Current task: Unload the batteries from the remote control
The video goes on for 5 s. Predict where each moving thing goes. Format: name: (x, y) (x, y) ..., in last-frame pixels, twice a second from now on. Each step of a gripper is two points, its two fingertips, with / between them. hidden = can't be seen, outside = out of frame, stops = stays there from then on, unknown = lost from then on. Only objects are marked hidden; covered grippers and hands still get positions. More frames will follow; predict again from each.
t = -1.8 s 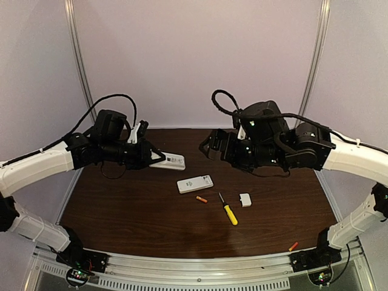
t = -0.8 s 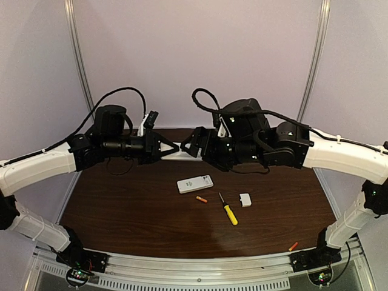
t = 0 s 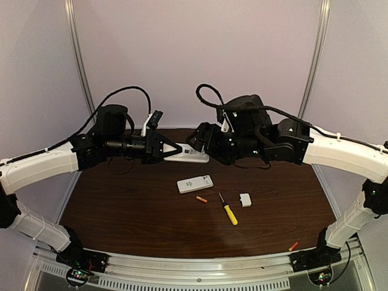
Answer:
white remote control with orange batteries: (186, 153) (187, 151) (187, 150) (186, 151) (185, 151) (184, 148) (183, 141) (183, 133) (183, 130) (182, 131) (181, 134)
white oblong battery cover: (196, 152) (197, 151) (198, 150) (196, 150) (195, 150) (194, 147) (194, 139) (194, 131) (193, 128) (192, 128) (191, 131)
robot's left gripper: (179, 152)/(181, 150) (180, 150)/(182, 148) (181, 150)/(183, 147) (180, 149)/(182, 147) (178, 150)/(181, 148) (179, 147)/(180, 145) (179, 139)/(180, 136) (178, 132)/(178, 129) (177, 129)/(178, 127) (177, 130)/(177, 127) (175, 135)/(175, 132)
robot's right gripper: (188, 139)/(207, 149) (189, 140)/(207, 149) (190, 141)/(208, 149) (187, 144)/(205, 150) (186, 143)/(202, 151) (188, 138)/(202, 148) (192, 126)/(202, 138) (193, 117)/(201, 130) (194, 114)/(201, 127) (193, 115)/(200, 128) (192, 120)/(198, 132)

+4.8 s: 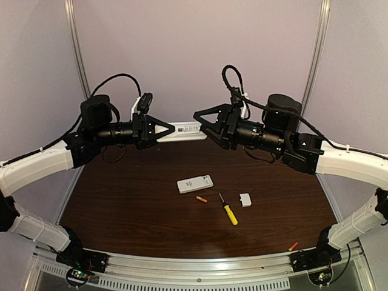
white remote control with orange batteries: (181, 132) (179, 140) (178, 148) (177, 156) (177, 162) (177, 169) (178, 171) (179, 173) (180, 176) (181, 179) (180, 184)
white oblong battery cover: (192, 129) (190, 137) (188, 146) (188, 154) (187, 161) (187, 168) (188, 171) (189, 173) (190, 175) (201, 189) (230, 224)
robot's left gripper: (175, 133)/(176, 130) (174, 141)/(175, 138) (173, 149)/(174, 147) (172, 157)/(174, 155) (172, 163)/(174, 161) (172, 168)/(174, 166) (173, 170)/(175, 168) (174, 172)/(176, 171) (175, 175)/(177, 173) (175, 180)/(176, 179) (177, 185)/(178, 184)
robot's right gripper: (192, 118)/(198, 130) (189, 127)/(196, 138) (187, 136)/(195, 146) (185, 145)/(194, 155) (183, 153)/(193, 162) (183, 159)/(193, 169) (184, 162)/(194, 171) (185, 164)/(196, 173) (186, 166)/(197, 175) (187, 165)/(197, 174) (182, 157)/(190, 166)

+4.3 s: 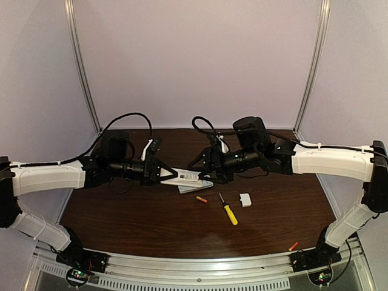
white remote control with orange batteries: (181, 178) (181, 182) (180, 187) (176, 191) (175, 201) (176, 213) (175, 222) (175, 226) stops
white oblong battery cover: (191, 177) (220, 212) (250, 247) stops
robot's left gripper: (176, 177)/(177, 176) (177, 185)/(179, 184) (174, 185)/(176, 184) (169, 190)/(171, 189) (167, 198)/(169, 196) (171, 212)/(173, 211) (170, 221)/(173, 218) (167, 223)/(177, 217) (155, 220)/(170, 218) (141, 209)/(159, 208) (140, 203)/(158, 202)
robot's right gripper: (187, 168)/(198, 177) (182, 158)/(190, 166) (186, 160)/(195, 167) (208, 162)/(223, 164) (226, 186)/(244, 183) (227, 210)/(246, 203) (230, 220)/(248, 211) (228, 224)/(246, 215) (226, 225)/(242, 216) (229, 223)/(239, 217) (231, 221)/(235, 219)

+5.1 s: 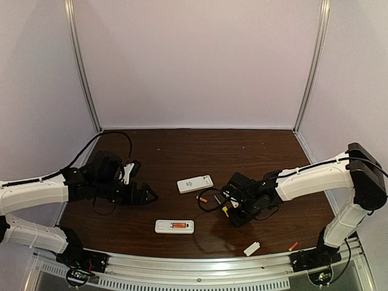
yellow-handled screwdriver: (226, 211) (219, 202) (212, 194) (206, 191) (205, 191) (204, 192) (205, 191) (206, 189) (208, 178) (209, 164) (211, 152)
robot's left gripper: (140, 199)/(157, 198) (145, 176)/(159, 180) (172, 163)/(171, 166) (186, 175)/(182, 175) (190, 178)/(188, 178) (192, 181)/(191, 181) (193, 180)/(193, 180) (195, 178)/(195, 178) (194, 168)/(194, 168) (194, 155)/(194, 155) (194, 149)/(194, 149)
robot's right gripper: (232, 221)/(235, 219) (226, 211)/(229, 209) (222, 209)/(224, 208) (217, 206)/(218, 205) (216, 207)/(217, 206) (216, 207)/(217, 206) (216, 207)/(217, 206) (216, 202)/(219, 199) (218, 173)/(229, 171) (224, 133)/(238, 144) (222, 121)/(234, 137)

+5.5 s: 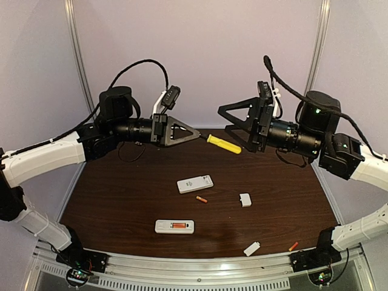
yellow-handled screwdriver: (213, 140) (216, 135) (216, 124) (216, 123) (216, 123) (216, 124) (216, 138) (216, 155) (223, 165) (231, 174) (232, 175)
robot's left gripper: (199, 135)/(199, 135) (200, 130)/(200, 130) (200, 120)/(200, 120) (201, 120)/(201, 119) (201, 120)/(201, 120) (200, 121)/(200, 121) (195, 141)/(196, 140) (172, 149)/(181, 151) (153, 167)/(165, 179) (158, 185)/(162, 205) (158, 204)/(157, 225)
robot's right gripper: (220, 109)/(226, 128) (224, 110)/(229, 127) (212, 118)/(216, 128) (211, 119)/(213, 126) (211, 123)/(212, 127) (212, 125)/(213, 127) (212, 138)/(214, 140) (211, 155)/(213, 157) (217, 169)/(220, 170) (226, 176)/(229, 176) (226, 178)/(229, 179)

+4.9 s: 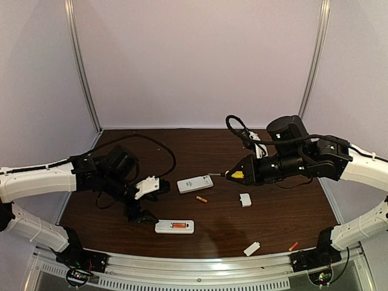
white remote control with orange batteries: (175, 227) (175, 227) (175, 227) (176, 227) (177, 227) (177, 227) (177, 227) (178, 227) (192, 228) (206, 230) (209, 231)
yellow-handled screwdriver: (233, 175) (231, 176) (229, 178) (229, 180) (236, 180) (238, 181) (236, 183) (237, 185) (243, 182) (249, 180) (250, 179)
robot's left gripper: (157, 201)/(157, 222) (165, 213)/(163, 233) (169, 220)/(167, 237) (171, 222)/(171, 231) (179, 226)/(179, 231) (179, 219)/(179, 235) (171, 220)/(170, 234) (173, 222)/(172, 233) (193, 221)/(195, 231) (201, 227)/(205, 237) (199, 215)/(208, 236)
robot's right gripper: (227, 177)/(231, 177) (223, 180)/(227, 180) (223, 180)/(227, 180) (223, 182)/(226, 182) (230, 182)/(234, 182) (231, 183)/(235, 183) (230, 186)/(234, 185) (231, 187)/(234, 186) (239, 184)/(243, 184) (244, 182)/(248, 182) (245, 182)/(248, 182)

